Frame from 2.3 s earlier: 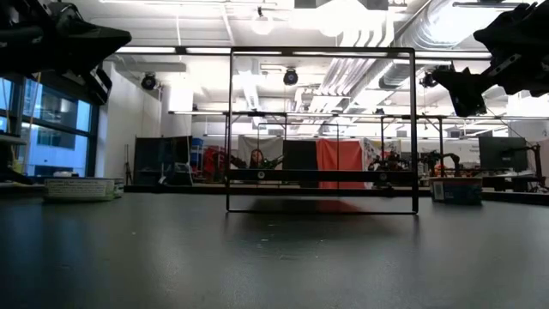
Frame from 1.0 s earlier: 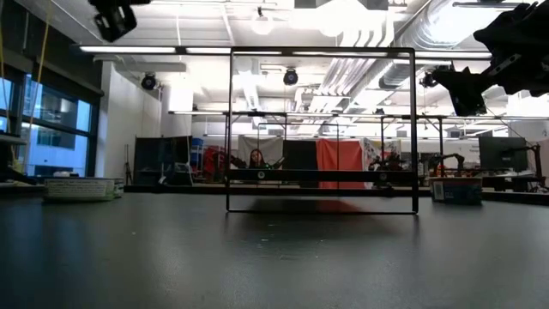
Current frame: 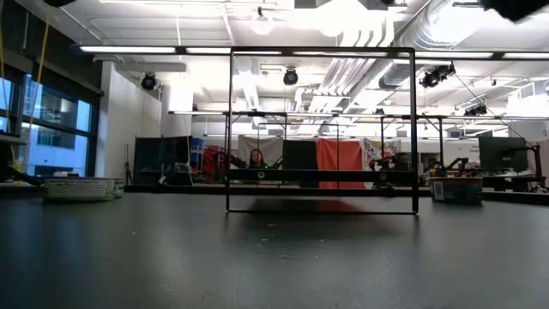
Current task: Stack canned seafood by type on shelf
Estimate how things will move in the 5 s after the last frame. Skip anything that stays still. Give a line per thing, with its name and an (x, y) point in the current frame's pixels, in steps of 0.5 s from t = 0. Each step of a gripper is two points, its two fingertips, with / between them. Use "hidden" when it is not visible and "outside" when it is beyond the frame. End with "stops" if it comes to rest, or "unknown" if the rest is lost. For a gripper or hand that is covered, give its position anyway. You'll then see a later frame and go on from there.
left gripper: outside outside outside outside outside outside outside outside (235, 79)/(232, 84) (282, 127)/(280, 132) (282, 163)/(280, 167)
right gripper: outside outside outside outside outside outside outside (448, 96)/(453, 96) (370, 179)/(377, 179) (455, 189)/(461, 189) (419, 224)/(425, 227)

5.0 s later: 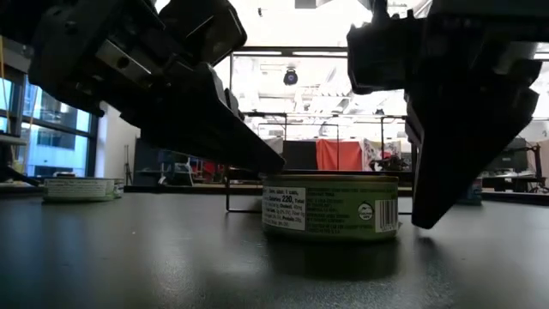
olive green seafood can: (330, 208) (306, 171) (273, 167) (260, 169) (260, 169) (262, 169) (263, 168) (262, 168) hidden hidden (359, 45)
left gripper: (282, 163)/(280, 167) (261, 166)/(258, 170) (206, 202)/(203, 205) (94, 174)/(90, 177) outside outside outside outside outside outside outside
right gripper: (419, 224)/(425, 227) (375, 135)/(380, 136) (329, 52)/(334, 55) (299, 28)/(304, 32) (226, 14)/(280, 65) (243, 43)/(305, 85) (243, 95)/(305, 118) (226, 132)/(291, 146) outside outside (357, 34)/(371, 36)

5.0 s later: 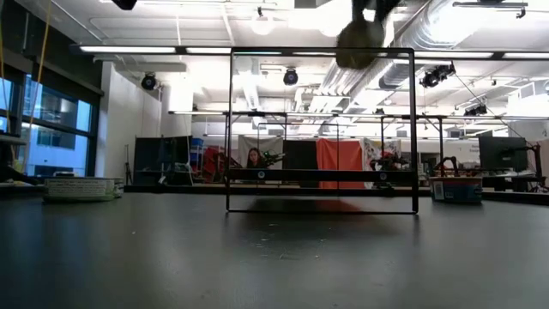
olive green seafood can: (359, 45) (351, 122) (334, 142) (327, 152) (323, 160) (327, 163) (329, 165) (311, 168) stops
right gripper: (357, 34)/(371, 36) (345, 112)/(361, 121) (336, 130)/(347, 144) (329, 140)/(339, 153) (322, 147)/(334, 162) (320, 147)/(338, 169) (321, 151)/(346, 173) (317, 146)/(339, 167) (314, 144)/(336, 165) (311, 142)/(333, 162) (310, 142)/(329, 164)

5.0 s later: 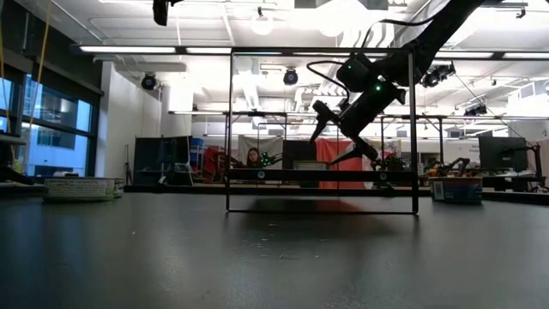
olive green seafood can: (311, 168) (305, 168) (299, 168) stops
green and white tuna can: (79, 190) (79, 190) (79, 190) (79, 190) (79, 190) (83, 190) (96, 192) (175, 203) (280, 212) (280, 212) (259, 193)
left gripper: outside outside outside (136, 88)/(133, 89) (90, 144)/(87, 144) (83, 171)/(80, 171) (93, 179)/(88, 179) (161, 174)/(157, 176) (258, 83)/(255, 87) (242, 125)/(238, 129) (204, 135)/(198, 139)
right gripper: (310, 142)/(329, 164) (305, 142)/(323, 165) (295, 137)/(316, 160) (301, 83)/(316, 111) (314, 47)/(321, 67) (340, 26)/(341, 28) outside outside (387, 145)/(393, 151) (377, 224)/(385, 233) outside

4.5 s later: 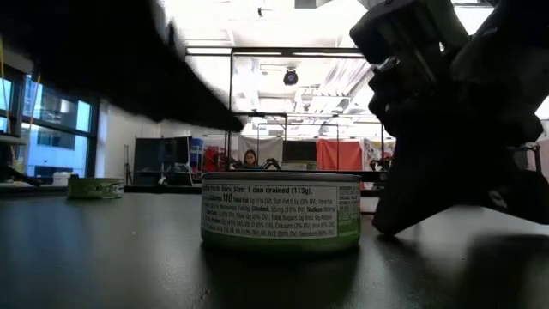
green and white tuna can: (280, 212) (259, 193) (238, 175) (217, 158) (201, 152) (187, 147) (177, 140) (176, 98) (223, 10) (312, 64) (347, 113)
left gripper: (242, 125)/(238, 129) (204, 135)/(198, 139) (167, 144)/(157, 150) (136, 152)/(124, 159) outside outside outside outside outside outside (217, 11)/(214, 15)
right gripper: (377, 224)/(385, 233) outside outside outside outside (196, 43)/(321, 51) (191, 88)/(293, 114) (178, 82)/(244, 94) outside (314, 53)/(320, 53) (350, 103)/(355, 104)

